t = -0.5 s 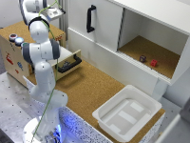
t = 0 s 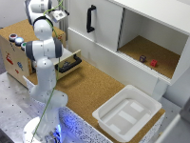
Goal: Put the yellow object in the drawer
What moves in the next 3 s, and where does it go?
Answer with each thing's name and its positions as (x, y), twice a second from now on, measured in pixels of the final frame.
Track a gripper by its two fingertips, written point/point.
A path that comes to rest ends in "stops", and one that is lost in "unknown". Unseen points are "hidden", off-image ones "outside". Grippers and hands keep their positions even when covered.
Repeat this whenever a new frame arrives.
robot gripper: (46, 36)/(49, 34) (47, 37)/(50, 35) (47, 38)/(50, 36) (48, 39)/(51, 37) (49, 41)/(53, 40) (51, 43)/(54, 42) (52, 45)/(56, 43)

